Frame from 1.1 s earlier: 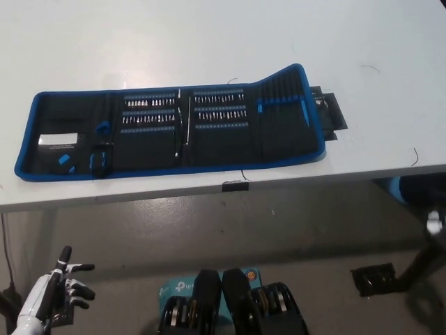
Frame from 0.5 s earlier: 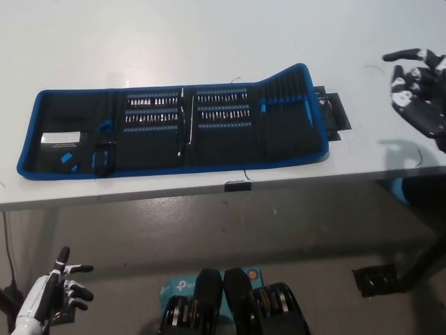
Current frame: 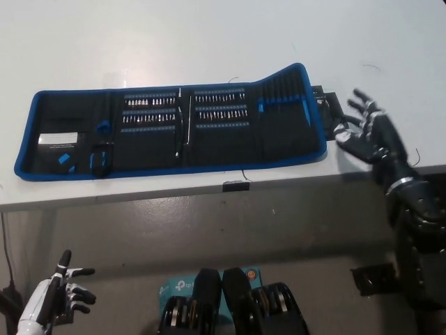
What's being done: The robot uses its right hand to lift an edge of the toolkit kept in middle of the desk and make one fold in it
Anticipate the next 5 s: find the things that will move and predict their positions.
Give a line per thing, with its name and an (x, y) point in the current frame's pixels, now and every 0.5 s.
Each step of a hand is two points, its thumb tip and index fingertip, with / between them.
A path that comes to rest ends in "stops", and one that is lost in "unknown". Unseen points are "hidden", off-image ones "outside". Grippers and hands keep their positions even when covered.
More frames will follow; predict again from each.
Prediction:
black toolkit case with blue trim: (175, 128) (174, 129) (167, 131) (167, 131) (166, 130) (160, 130) (156, 132) (134, 131) (122, 139) (120, 143) (120, 143)
left robot hand: (68, 252)/(94, 271) (69, 253)/(97, 273) (69, 252)/(96, 271) (70, 245)/(97, 263) (72, 243)/(100, 264) (77, 230)/(104, 249) (83, 228)/(108, 248) (87, 228)/(112, 249) (94, 221)/(119, 243) (96, 216)/(121, 236) (96, 219)/(120, 241)
right robot hand: (337, 123)/(355, 91) (321, 132)/(341, 106) (309, 128)/(334, 105) (297, 124)/(322, 103) (292, 125)/(316, 103) (289, 129)/(310, 114) (289, 134)/(303, 125) (240, 115)/(252, 101) (193, 136)/(196, 120) (187, 155)/(186, 140) (186, 169)/(189, 136)

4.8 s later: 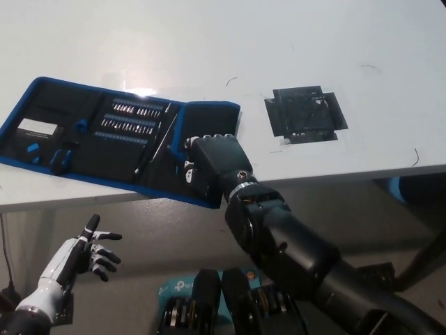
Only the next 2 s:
left robot hand: (96, 216)/(121, 237) (95, 224)/(119, 246) (91, 230)/(115, 253) (87, 237)/(114, 260) (86, 237)/(113, 260)
right robot hand: (189, 158)/(187, 143) (181, 185)/(191, 125) (176, 145)/(190, 82) (242, 57)/(266, 3) (378, 151)/(399, 110)

